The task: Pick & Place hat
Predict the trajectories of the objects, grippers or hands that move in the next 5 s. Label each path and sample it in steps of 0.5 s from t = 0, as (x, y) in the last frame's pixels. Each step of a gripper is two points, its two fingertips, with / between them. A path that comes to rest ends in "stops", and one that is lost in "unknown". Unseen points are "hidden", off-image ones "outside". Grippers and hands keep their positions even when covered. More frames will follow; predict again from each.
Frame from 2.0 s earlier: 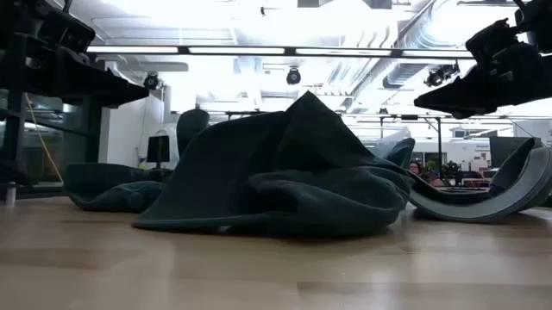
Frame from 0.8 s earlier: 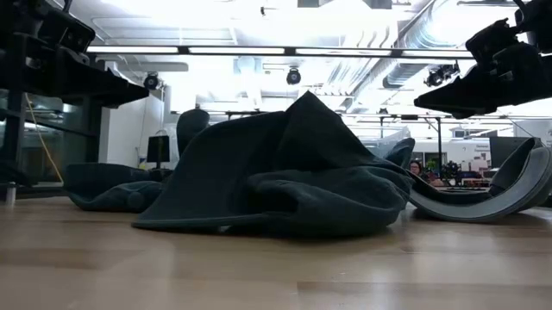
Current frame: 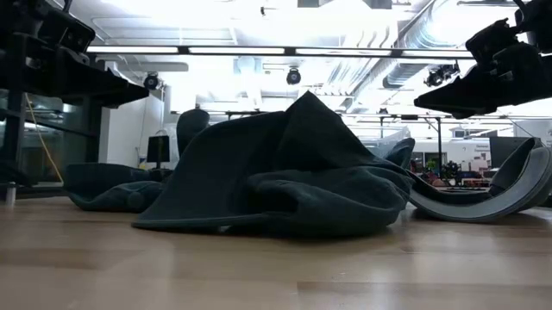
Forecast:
robot's right gripper: (419, 100)/(415, 103) (419, 100)/(415, 103) (419, 100)/(415, 103) (419, 100)/(415, 103) (420, 100)/(415, 103) (419, 100)/(415, 103) (419, 100)/(415, 103) (419, 100)/(415, 103) (419, 100)/(415, 103) (415, 93)/(412, 97) (396, 58)/(389, 64)

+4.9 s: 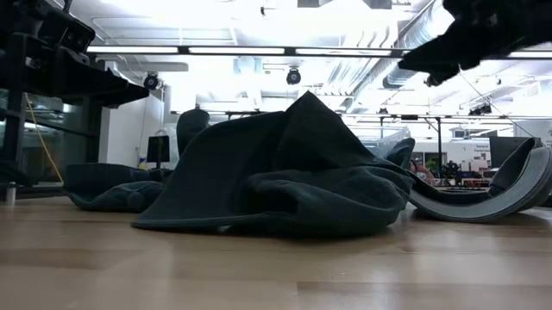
dark green baseball cap: (283, 176) (283, 176) (283, 176) (283, 176) (283, 176) (283, 176) (283, 175) (289, 165) (300, 148) (311, 130) (311, 109)
robot's left gripper: (146, 97)/(124, 89) (146, 97)/(124, 89) (146, 97)/(124, 89) (146, 97)/(124, 89) (146, 97)/(124, 89) (146, 97)/(124, 89) (146, 97)/(124, 89) (146, 97)/(124, 89) (146, 97)/(124, 89) (146, 97)/(124, 89) (147, 81)/(124, 64)
robot's right gripper: (402, 59)/(396, 64) (375, 75)/(357, 85) (367, 67)/(339, 82) (337, 103)/(319, 112) (326, 110)/(310, 120) (322, 111)/(312, 118) (314, 108)/(313, 109) (323, 92)/(323, 92) (326, 49)/(326, 49) stops

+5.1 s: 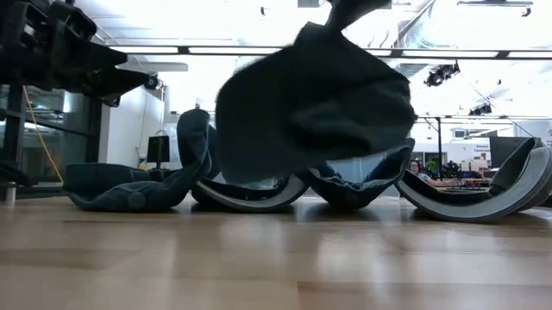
dark green baseball cap: (309, 104) (306, 71) (315, 75) (314, 82) (319, 89) (330, 94) (331, 94) (329, 93) (327, 90) (328, 85) (328, 84)
robot's left gripper: (147, 82)/(125, 63) (151, 86)/(135, 67) (152, 91)/(141, 72) (160, 73)/(156, 54) (218, 70)/(219, 60) (273, 77)/(271, 67) (281, 65)/(275, 48) (291, 85)/(287, 71) (292, 85)/(290, 78) (291, 82)/(291, 82) (290, 82)/(290, 82)
robot's right gripper: (321, 36)/(321, 36) (321, 10)/(321, 10) (326, 16)/(326, 16) (323, 29)/(323, 29) (329, 33)/(329, 33) (336, 38)/(336, 38) (337, 39)/(337, 39) (332, 36)/(332, 36) (332, 36)/(332, 36) (332, 37)/(332, 37) (335, 33)/(330, 33)

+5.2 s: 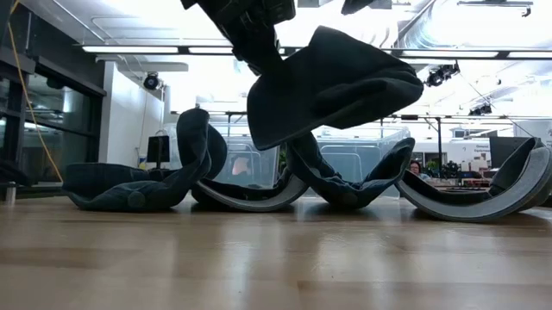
dark green baseball cap: (328, 84) (362, 52) (369, 43) (366, 30) (360, 20) (356, 15) (356, 14) (357, 15) (358, 19) (358, 22) (364, 32)
robot's left gripper: (290, 83)/(290, 83) (322, 54)/(322, 54) (329, 40)/(329, 40) (329, 36)/(329, 35) (323, 17)/(323, 17) (322, 23)/(322, 23) (330, 15)/(330, 14) (328, 23)/(328, 23) (327, 30)/(327, 30) (327, 34)/(327, 34) (326, 36)/(327, 35)
robot's right gripper: (351, 13)/(345, 14) outside/(392, 4) outside/(397, 2) outside (418, 9)/(426, 13) outside outside outside outside/(371, 0) (364, 11)/(364, 14) (366, 14)/(366, 14)

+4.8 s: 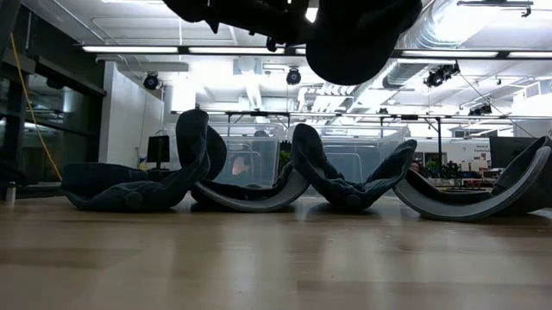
dark green baseball cap: (359, 24) (372, 45) (373, 58) (365, 76) (366, 87) (370, 100) (373, 123) (375, 130) (377, 136) (373, 143) (369, 145)
robot's left gripper: (326, 35)/(327, 35) (325, 37)/(328, 35) (290, 35)/(303, 34) (268, 40)/(283, 41) (261, 41)/(277, 41) (257, 43)/(273, 43) (256, 44)/(273, 45) (255, 47)/(271, 48) (254, 48)/(270, 49) (253, 51)/(269, 52) (253, 52)/(269, 53)
robot's right gripper: (365, 13)/(365, 13) (367, 15)/(367, 15) (369, 23)/(369, 23) (365, 57)/(365, 57) (365, 58)/(365, 58) (371, 78)/(371, 78) (376, 102)/(376, 102) (383, 105)/(383, 105) (377, 112)/(377, 112) (374, 122)/(375, 122) (376, 116)/(387, 117)

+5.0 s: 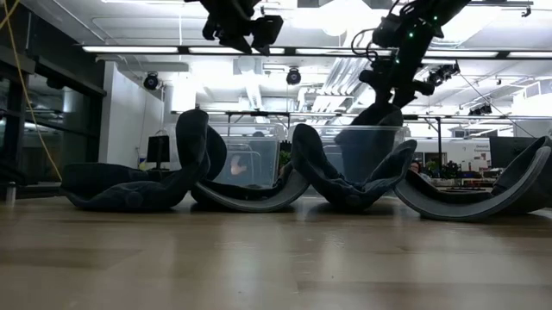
dark green baseball cap: (369, 145) (362, 146) (341, 146) stops
robot's left gripper: (253, 52)/(269, 53) (248, 56)/(264, 59) (248, 70)/(261, 75) (237, 82)/(248, 89) (220, 98)/(229, 106) (204, 108)/(214, 117) (210, 103)/(221, 110) (214, 110)/(225, 112) (199, 109)/(215, 95) (201, 113)/(224, 99) (192, 118)/(219, 112)
robot's right gripper: (376, 116)/(387, 117) (380, 89)/(392, 89) (373, 60)/(379, 67) (369, 65)/(368, 72) (350, 90)/(349, 93) (342, 105)/(343, 104) (341, 101)/(336, 96) (330, 110)/(333, 103) (332, 113)/(336, 110) (349, 139)/(351, 132) (345, 139)/(348, 130)

